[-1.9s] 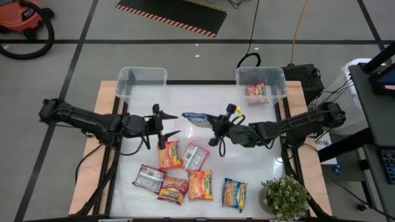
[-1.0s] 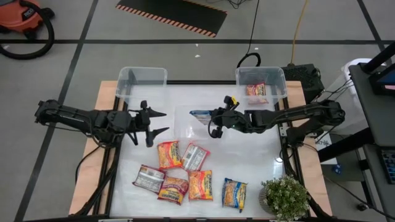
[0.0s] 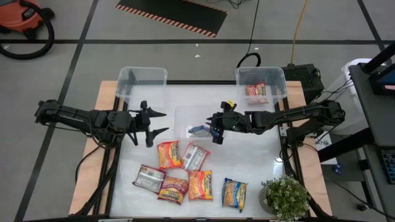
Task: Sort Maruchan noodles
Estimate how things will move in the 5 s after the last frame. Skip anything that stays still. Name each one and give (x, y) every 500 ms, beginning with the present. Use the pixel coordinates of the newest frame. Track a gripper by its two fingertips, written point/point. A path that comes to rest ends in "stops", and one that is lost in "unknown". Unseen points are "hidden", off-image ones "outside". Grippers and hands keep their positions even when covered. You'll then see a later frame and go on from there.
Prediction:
orange noodle packet: (169, 155) (169, 155) (169, 155) (169, 155) (169, 155) (169, 155) (170, 155) (173, 155) (172, 154) (168, 144) (161, 124)
robot's left gripper: (167, 115)/(169, 128) (166, 116)/(168, 129) (165, 117)/(167, 129) (158, 129)/(159, 141) (154, 142)/(155, 152) (155, 143)/(156, 154) (160, 144)/(159, 155) (162, 147)/(160, 157) (160, 155)/(159, 156) (157, 146)/(157, 147) (155, 129)/(155, 130)
robot's right gripper: (205, 123)/(206, 120) (203, 130)/(204, 124) (202, 129)/(204, 124) (211, 128)/(212, 122) (215, 129)/(216, 123) (217, 134)/(218, 128) (218, 142)/(218, 136) (220, 147)/(220, 140) stops

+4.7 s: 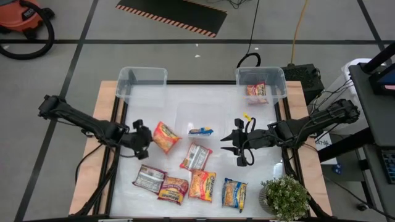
orange noodle packet: (165, 138) (158, 115) (151, 92) (152, 93) (152, 94) stops
clear plastic bin: (201, 121) (204, 118) stops
robot's left gripper: (153, 138)/(153, 139) (152, 121)/(152, 122) (144, 99)/(144, 100) (136, 91)/(137, 91) (140, 91)/(142, 92) (142, 93)/(145, 97) (149, 97)/(152, 100) (169, 104)/(172, 108) (173, 106)/(176, 110) (173, 117)/(174, 121) (167, 112)/(169, 117)

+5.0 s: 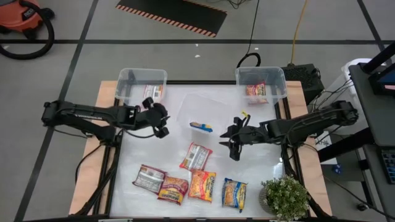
robot's left gripper: (167, 112)/(169, 117) (172, 117)/(174, 122) (176, 127)/(177, 132) (168, 109)/(171, 113) (177, 122)/(178, 127) (170, 114)/(172, 119) (172, 113)/(174, 117) (179, 122)/(180, 127) (175, 125)/(176, 130) (176, 118)/(178, 122) (173, 121)/(174, 125)
robot's right gripper: (219, 142)/(220, 137) (224, 143)/(224, 140) (225, 137)/(225, 137) (226, 137)/(226, 137) (227, 134)/(227, 134) (227, 134)/(228, 134) (226, 138)/(227, 138) (227, 132)/(227, 132) (232, 133)/(233, 133) (230, 119)/(231, 118) (224, 123)/(224, 123)

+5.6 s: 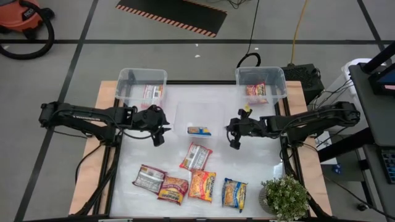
robot's left gripper: (169, 124)/(170, 129) (163, 125)/(164, 130) (162, 131)/(163, 136) stops
robot's right gripper: (224, 128)/(224, 128) (234, 136)/(234, 136) (227, 163)/(227, 163) (214, 180)/(215, 179) (218, 183)/(221, 176) (222, 183)/(225, 176) (226, 184)/(228, 178) (228, 183)/(228, 182) (217, 175)/(217, 175) (225, 183)/(225, 182) (239, 192)/(239, 183)

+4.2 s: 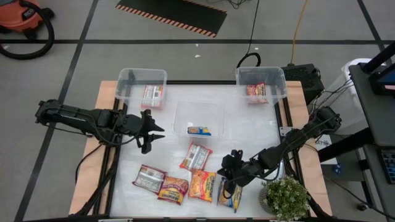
blue noodle packet: (230, 195) (230, 194) (230, 194) (228, 194) (226, 195) (224, 179) (221, 152) (222, 162) (219, 158) (210, 148) (206, 150)
robot's left gripper: (164, 131)/(165, 136) (165, 131)/(165, 136) (165, 131)/(165, 136) (165, 131)/(165, 136) (165, 131)/(165, 136) (165, 131)/(165, 136) (166, 131)/(166, 136) (171, 132)/(171, 138) (186, 141)/(185, 147) (195, 143)/(193, 155) (199, 146)/(197, 158)
robot's right gripper: (217, 173)/(217, 173) (232, 186)/(233, 182) (241, 194)/(240, 185) (242, 191)/(240, 183) (237, 188)/(237, 187) (228, 177)/(228, 177) (225, 154)/(225, 154) (222, 151)/(222, 151) (220, 147)/(220, 147) (216, 146)/(216, 146) (210, 149)/(210, 149)

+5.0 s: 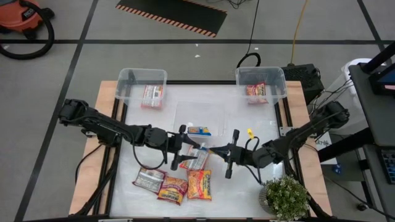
blue noodle packet: (206, 150) (206, 151) (206, 152) (208, 153) (218, 152) stops
robot's left gripper: (199, 146)/(197, 158) (201, 147)/(199, 159) (204, 146)/(201, 159) (207, 148)/(204, 162) (207, 149)/(204, 161) (207, 148)/(204, 159) (206, 143)/(204, 155) stops
robot's right gripper: (210, 149)/(210, 149) (208, 149)/(208, 149) (208, 149)/(208, 149) (208, 150)/(208, 150) (208, 152)/(208, 152) (217, 165)/(218, 162) (225, 168)/(226, 162) (229, 167)/(231, 159) (230, 164)/(233, 157) (231, 159)/(232, 157) (230, 155)/(230, 155)

